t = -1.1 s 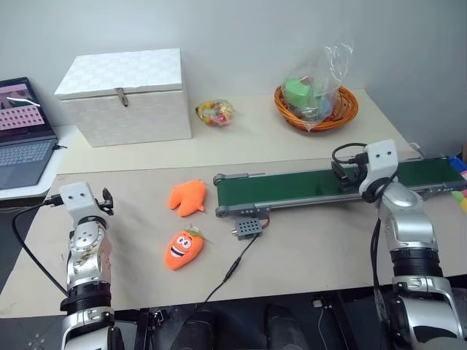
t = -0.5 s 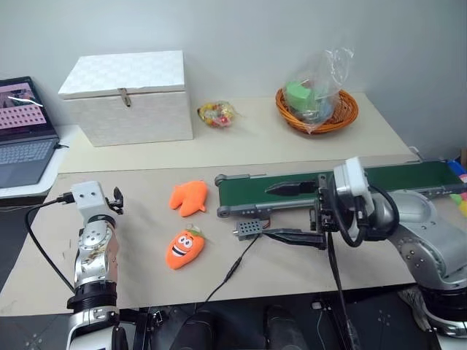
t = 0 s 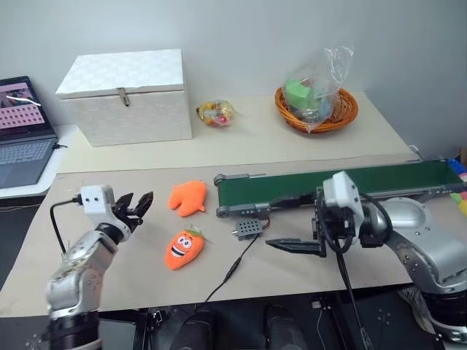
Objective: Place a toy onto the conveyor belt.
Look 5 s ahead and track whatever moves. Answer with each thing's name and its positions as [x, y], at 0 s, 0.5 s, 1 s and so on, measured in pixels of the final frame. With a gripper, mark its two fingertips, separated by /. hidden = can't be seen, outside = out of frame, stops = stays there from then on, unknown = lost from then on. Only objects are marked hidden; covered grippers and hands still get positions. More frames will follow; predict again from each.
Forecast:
orange plush toy with smiling face: [185, 248] [185, 247] [186, 247] [188, 247] [190, 248] [188, 239] [184, 218] [211, 189] [236, 186] [251, 182] [275, 181]
left gripper: [133, 192]/[153, 192] [151, 200]/[170, 205] [169, 212]/[186, 220] [177, 240]/[193, 252] [179, 241]/[195, 253] [179, 233]/[193, 243] [176, 216]/[185, 219] [202, 187]/[211, 190] [228, 178]/[240, 189] [230, 174]/[243, 190] [216, 177]/[230, 193]
right gripper: [265, 241]/[268, 204] [267, 248]/[269, 211] [268, 248]/[271, 211] [269, 246]/[272, 209] [268, 243]/[273, 206] [268, 243]/[273, 206] [268, 242]/[274, 206] [269, 239]/[275, 204] [270, 237]/[277, 203] stops

